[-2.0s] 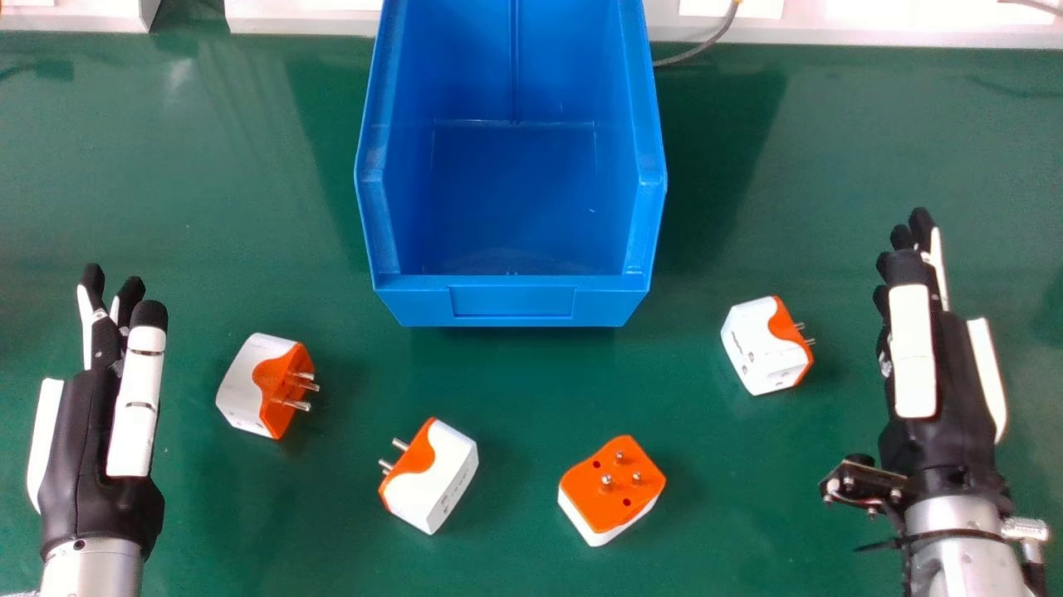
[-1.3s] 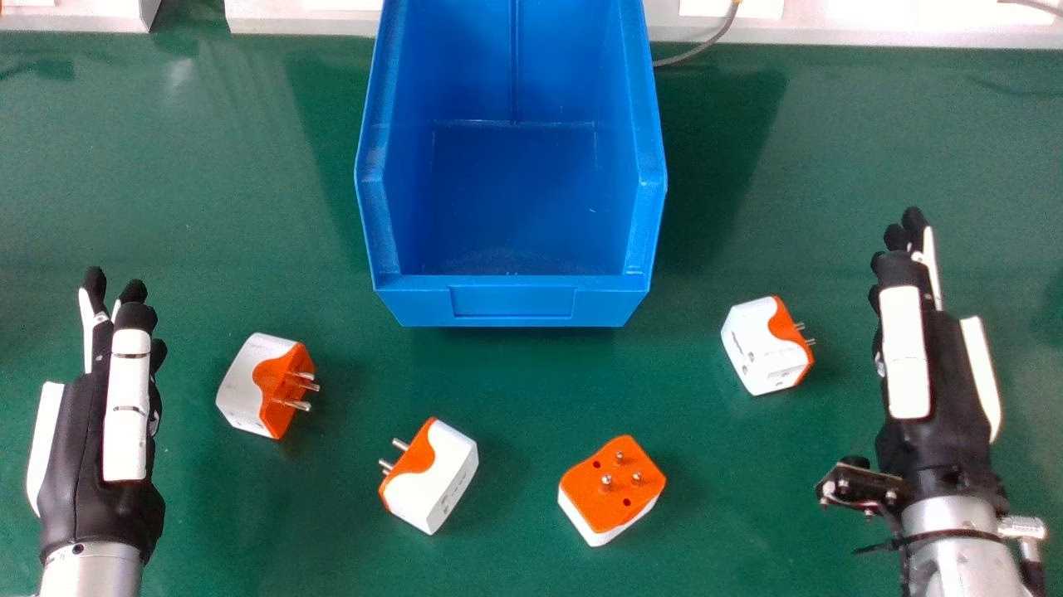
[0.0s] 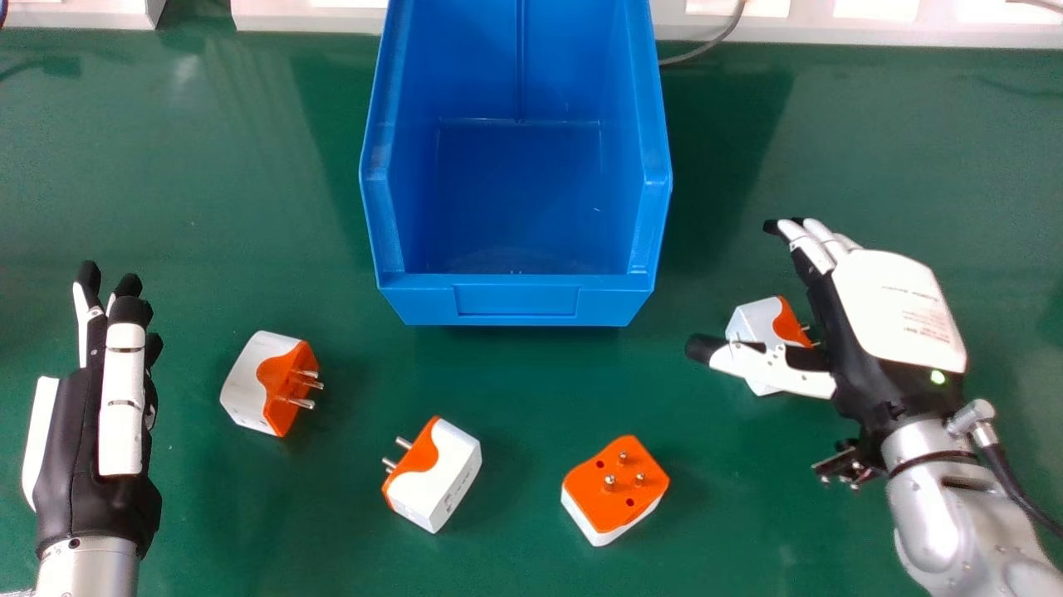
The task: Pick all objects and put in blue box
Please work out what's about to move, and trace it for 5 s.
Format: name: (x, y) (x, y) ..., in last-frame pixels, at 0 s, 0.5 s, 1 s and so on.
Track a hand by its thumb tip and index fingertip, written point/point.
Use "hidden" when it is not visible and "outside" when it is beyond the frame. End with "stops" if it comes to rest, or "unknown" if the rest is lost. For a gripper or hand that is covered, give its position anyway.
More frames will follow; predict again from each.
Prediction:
white and orange plug adapter: (767, 345) (769, 342) (771, 342) (771, 342) (771, 342) (771, 342) (771, 342) (775, 337) (786, 325) (791, 324) (768, 334)
left robot hand: (130, 303)/(130, 279) (116, 305)/(121, 280) (106, 310)/(115, 285) (110, 308)/(117, 283) (114, 306)/(120, 281) (115, 303)/(120, 278) (111, 300)/(116, 276) stops
right robot hand: (693, 347)/(769, 226) (734, 378)/(791, 229) (767, 406)/(774, 222) (759, 411)/(753, 232) (751, 415)/(732, 243) (748, 419)/(716, 248) (755, 420)/(713, 249) (763, 411)/(728, 256) (767, 385)/(757, 266) (768, 380)/(772, 274) (734, 397)/(755, 282)

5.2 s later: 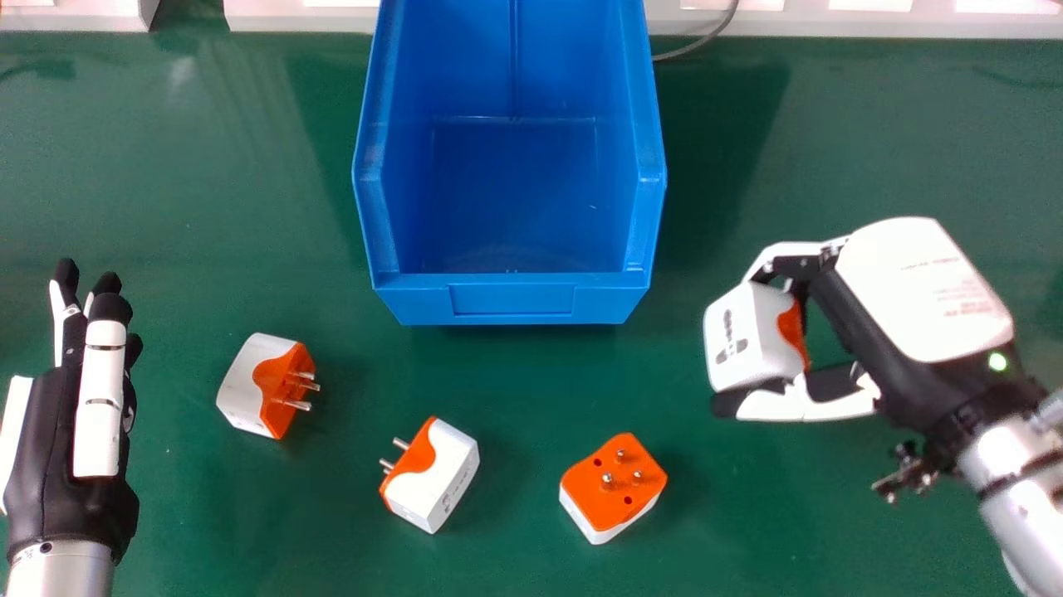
white and orange plug adapter: (757, 338) (659, 280) (561, 222) (463, 164) (473, 114) (483, 148) (463, 210) (462, 228) stops
left robot hand: (108, 300)/(110, 277) (110, 293)/(111, 270) (112, 286)/(113, 264) (115, 279)/(115, 257) (117, 278)/(116, 255) (121, 280)/(118, 256) (124, 279)/(120, 256) (123, 276)/(121, 254) (118, 279)/(117, 255) (114, 284)/(113, 260) (110, 287)/(110, 263)
right robot hand: (718, 405)/(746, 285) (620, 349)/(652, 227) (522, 293)/(558, 168) (423, 237)/(463, 109) (434, 180)/(475, 62) (463, 212)/(476, 96) (449, 224)/(458, 61) (424, 194)/(425, 8) (450, 295)/(461, 94) (505, 425)/(519, 226) (557, 498)/(558, 322)

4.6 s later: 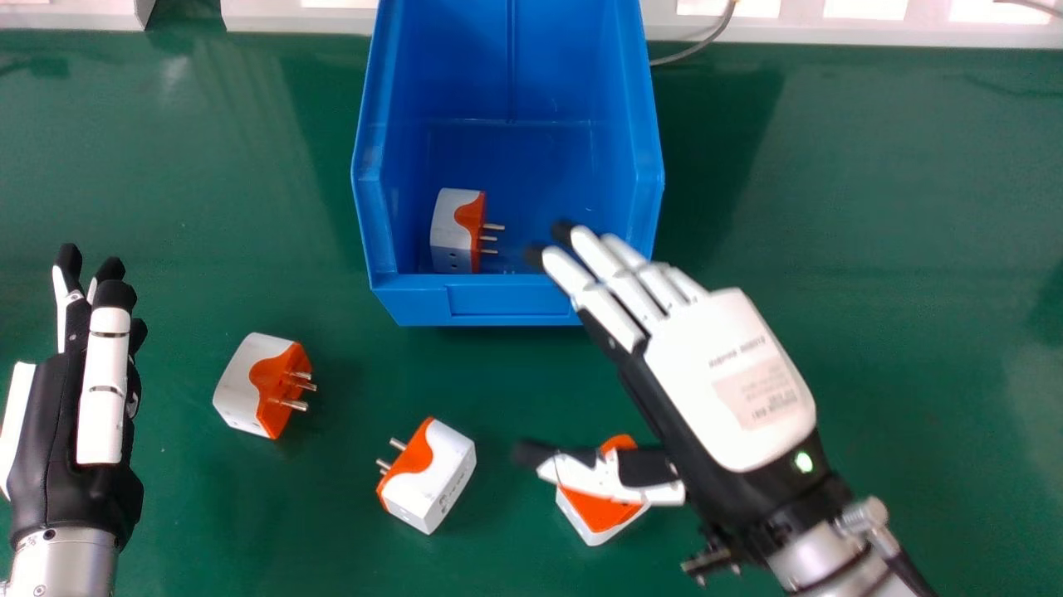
white and orange plug adapter: (613, 489) (614, 486) (617, 472) (618, 451) (622, 448) (628, 468) (568, 412) (500, 281) (490, 202) (486, 143) (506, 150)
left robot hand: (113, 285)/(113, 262) (110, 287)/(109, 263) (107, 287)/(106, 262) (105, 281)/(106, 258) (107, 276)/(106, 254) (112, 272)/(108, 250) (116, 267)/(110, 246) (122, 265)/(113, 244) (125, 265)/(115, 243) stops
right robot hand: (518, 451)/(531, 254) (567, 510)/(565, 339) (591, 527)/(577, 372) (581, 497)/(567, 371) (582, 499)/(574, 410) (585, 526)/(580, 429) (519, 479)/(515, 368) (441, 352)/(443, 234) (439, 263)/(449, 157) (443, 195)/(457, 101) (447, 188)/(463, 102)

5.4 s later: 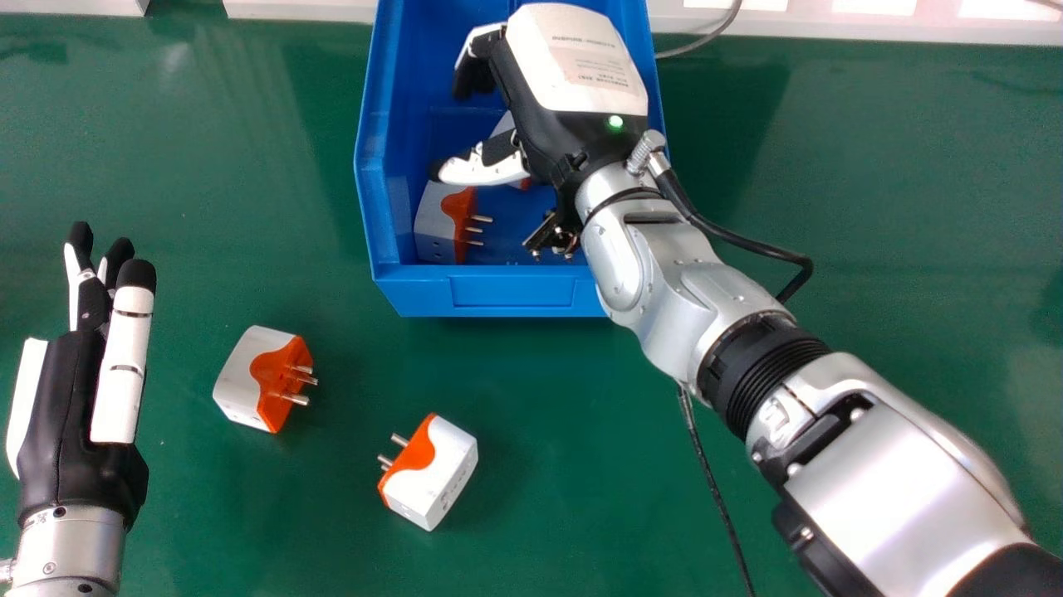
white and orange plug adapter: (428, 474) (428, 474) (428, 474) (428, 474) (428, 474) (428, 474) (428, 474) (428, 474) (427, 473) (435, 410) (443, 348)
left robot hand: (138, 265)/(123, 242) (133, 272)/(121, 248) (128, 279)/(119, 254) (122, 286)/(115, 261) (123, 284)/(115, 259) (126, 281)/(115, 257) (129, 280)/(116, 255) (126, 276)/(116, 251) (123, 269)/(113, 245) stops
right robot hand: (435, 171)/(460, 91) (422, 224)/(457, 75) (418, 311)/(450, 108) (438, 496)/(423, 307) (427, 532)/(398, 365) (425, 550)/(384, 399) (433, 541)/(388, 398) (432, 535)/(385, 409) (425, 531)/(394, 436) (425, 470)/(401, 369) (425, 409)/(408, 302)

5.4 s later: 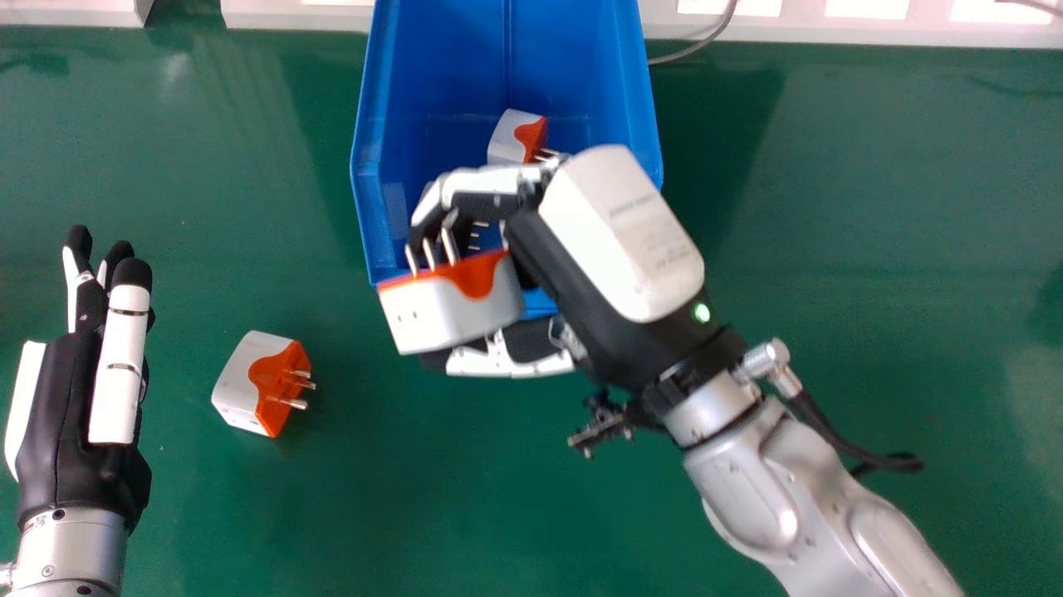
white and orange plug adapter: (450, 298) (463, 244) (476, 189) (488, 134) (527, 167) (540, 192) (525, 199) stops
right robot hand: (425, 360)/(414, 249) (448, 300)/(435, 195) (471, 239)/(456, 142) (493, 179)/(477, 88) (484, 187)/(485, 55) (454, 167)/(482, 21) (413, 169)/(473, 0) (390, 268)/(436, 46) (350, 367)/(335, 161) (311, 466)/(235, 276) (297, 496)/(198, 323)

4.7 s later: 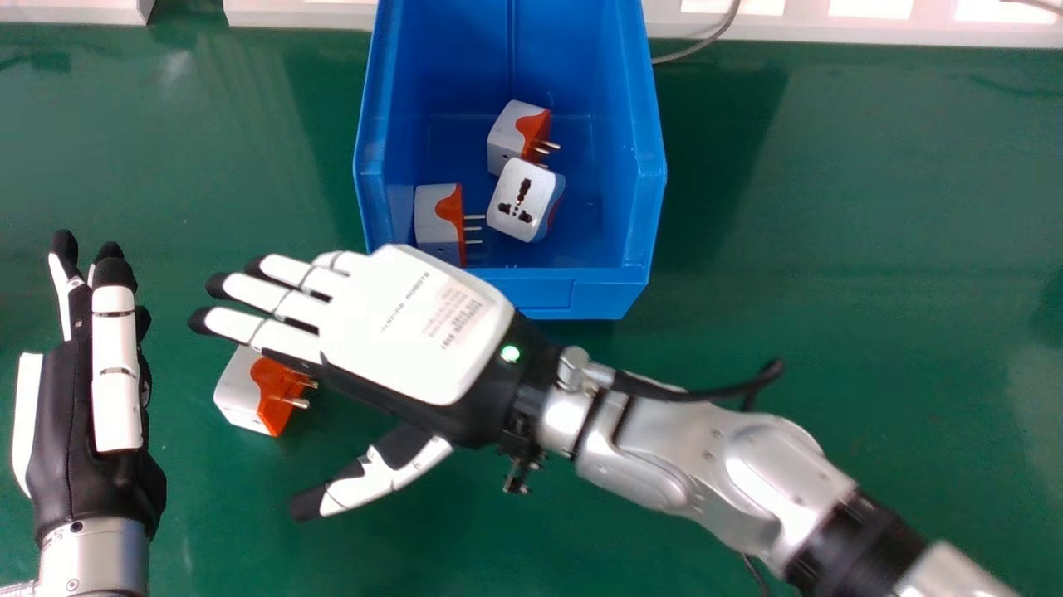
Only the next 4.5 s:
white and orange plug adapter: (266, 383) (266, 383) (266, 383) (266, 383) (266, 383) (266, 383) (270, 387) (281, 389) (301, 398) (311, 403)
left robot hand: (113, 264)/(110, 247) (116, 264)/(113, 248) (118, 265)/(116, 249) (121, 265)/(120, 250) (138, 258)/(132, 242) (152, 266)/(144, 250) (165, 278)/(154, 257) (174, 281)/(162, 258) stops
right robot hand: (296, 506)/(194, 322) (298, 490)/(200, 324) (301, 474)/(207, 326) (304, 458)/(213, 328) (304, 461)/(216, 337) (320, 457)/(220, 346) (339, 449)/(226, 352) (360, 427)/(247, 343) (372, 408)/(296, 349) (387, 399)/(334, 353)

